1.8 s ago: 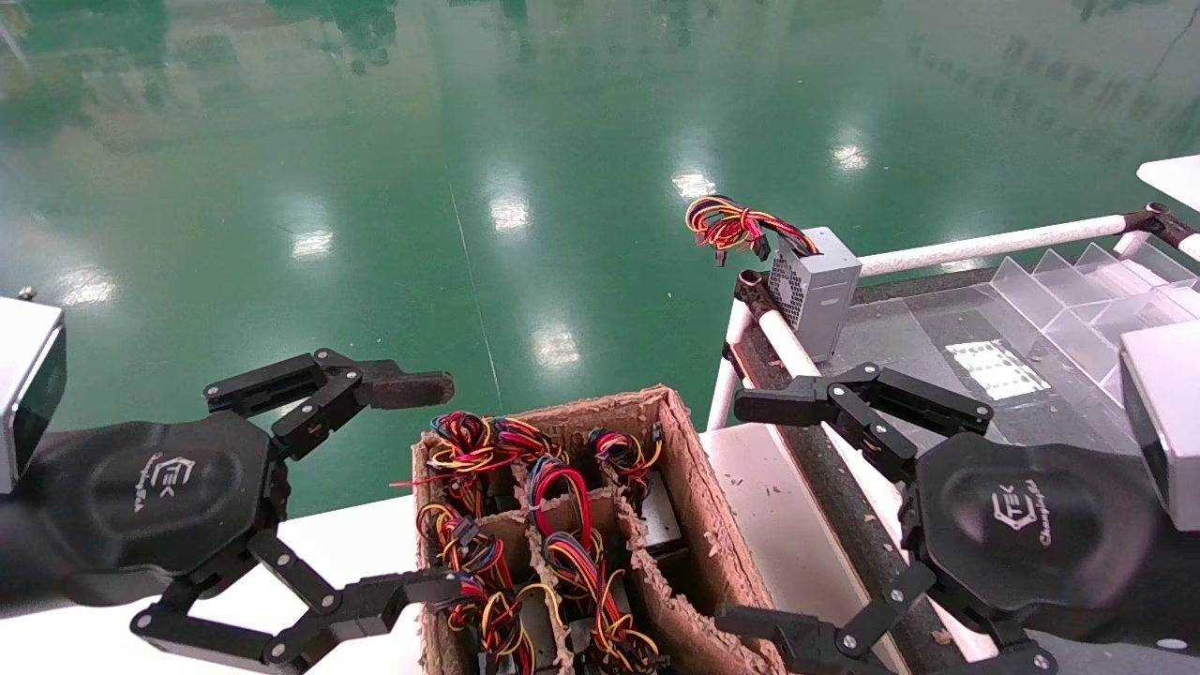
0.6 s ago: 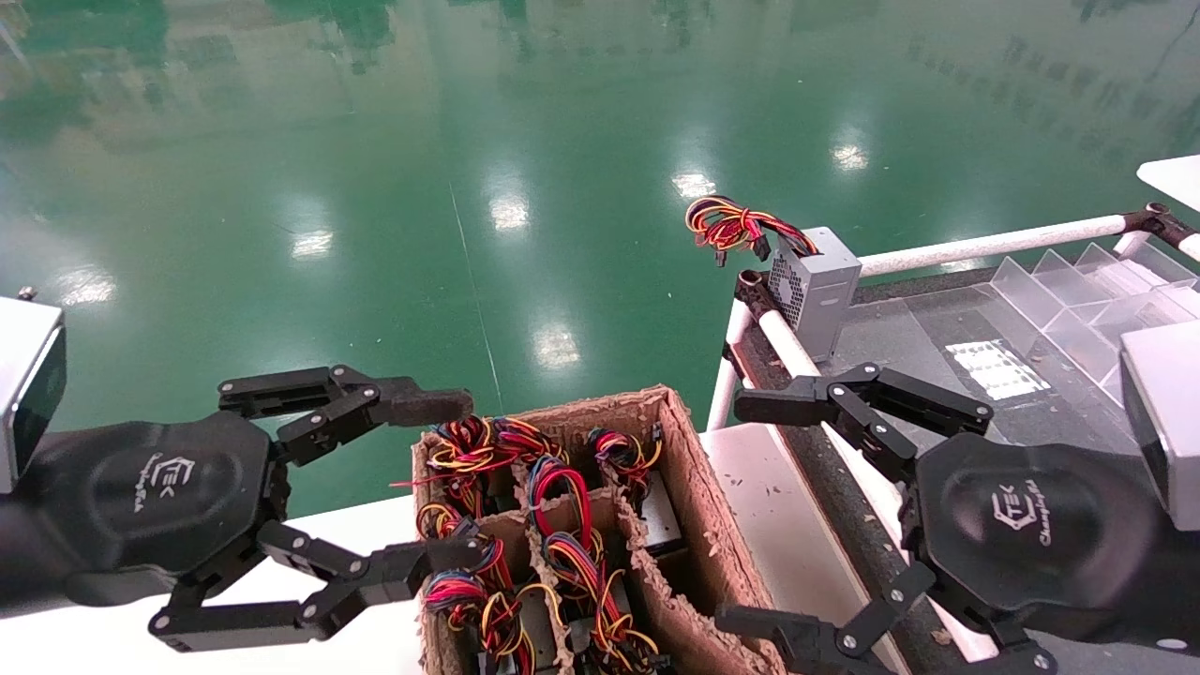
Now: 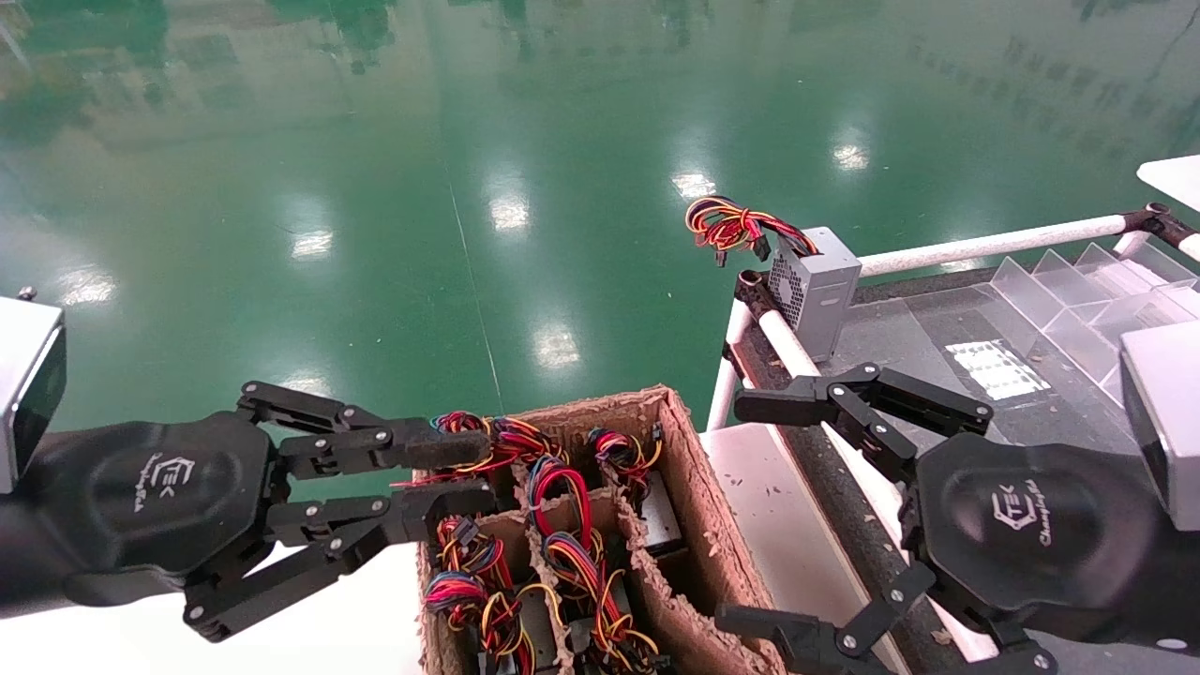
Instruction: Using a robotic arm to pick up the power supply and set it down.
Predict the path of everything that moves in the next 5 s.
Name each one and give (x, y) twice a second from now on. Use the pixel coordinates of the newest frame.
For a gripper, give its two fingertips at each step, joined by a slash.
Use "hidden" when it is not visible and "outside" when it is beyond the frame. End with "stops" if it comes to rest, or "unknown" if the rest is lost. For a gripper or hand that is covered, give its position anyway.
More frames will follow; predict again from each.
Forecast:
grey power supply with coloured cables: (643, 514) (643, 514) (643, 514) (643, 514) (643, 514) (643, 514) (643, 514) (643, 514) (643, 510) (655, 428) (681, 316)
robot's left gripper: (404, 476)/(407, 420) (409, 454)/(410, 440) (409, 456)/(410, 438) (401, 484)/(406, 414) (379, 520)/(391, 388) (365, 537)/(381, 377) stops
robot's right gripper: (704, 573)/(721, 420) (704, 573)/(721, 420) (707, 565)/(726, 420) (693, 525)/(719, 428) (640, 504)/(666, 426) (623, 485)/(646, 418) (617, 468)/(634, 425) (616, 458)/(621, 442) (616, 444)/(620, 434) (636, 357)/(640, 347) (697, 150)/(704, 139)

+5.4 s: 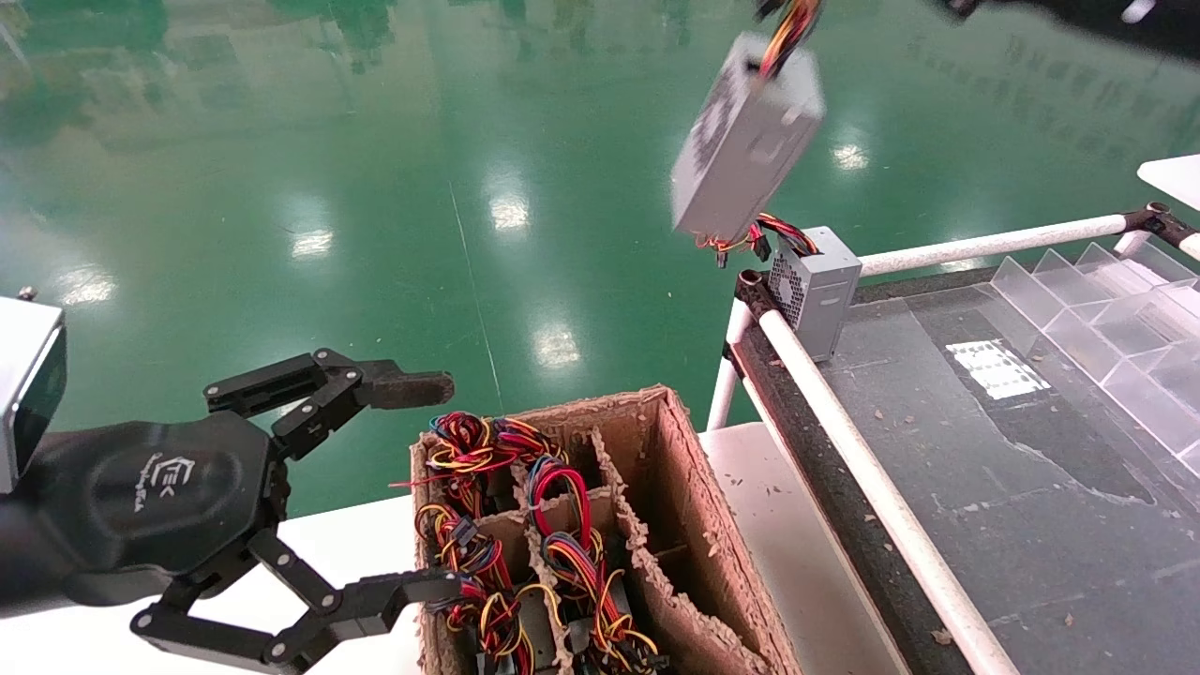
grey power supply with coloured cables: (748, 131) (960, 128) (996, 225) (947, 247) (898, 269) (874, 265) (860, 272) stops
robot's right gripper: outside outside (1060, 43)/(1072, 34) (967, 139)/(976, 132) (917, 144)/(926, 137) (888, 139)/(897, 132) (847, 156)/(855, 149) (834, 174)/(845, 164) (834, 148)/(864, 125) (832, 139)/(884, 98) (816, 173)/(874, 118)

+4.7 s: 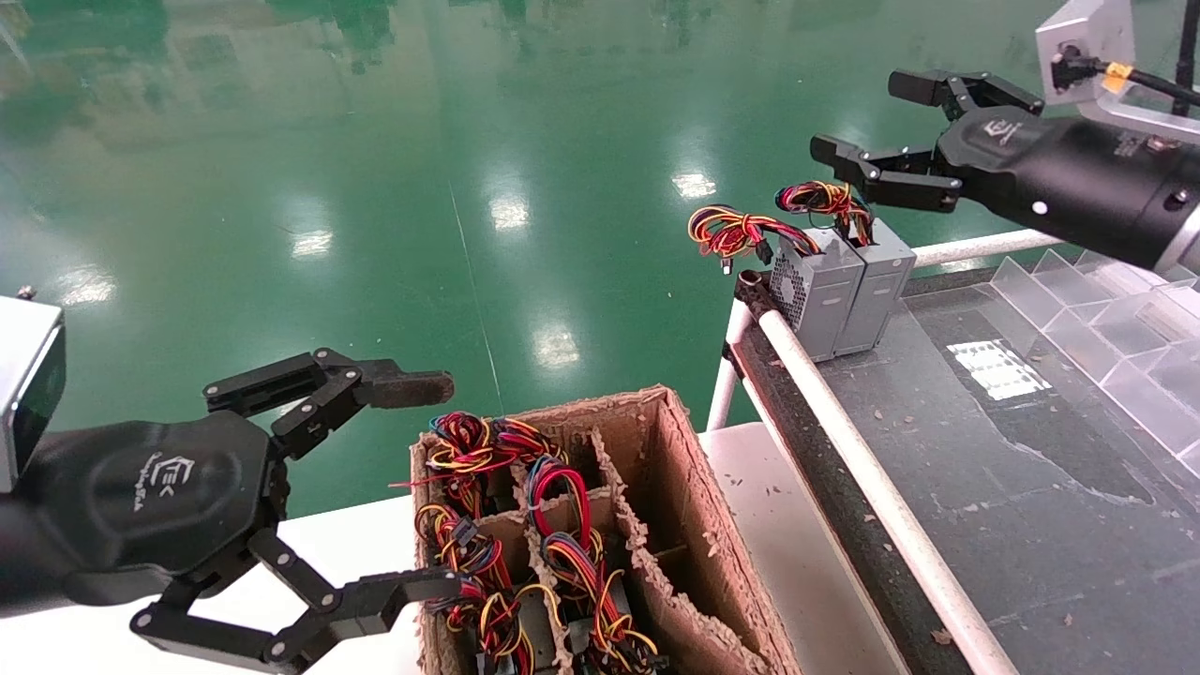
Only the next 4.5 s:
robot's right gripper: (828, 149)/(884, 102) (804, 199)/(859, 138) (760, 308)/(803, 225) (711, 523)/(732, 385) (701, 600)/(716, 438) (704, 578)/(721, 423) stops

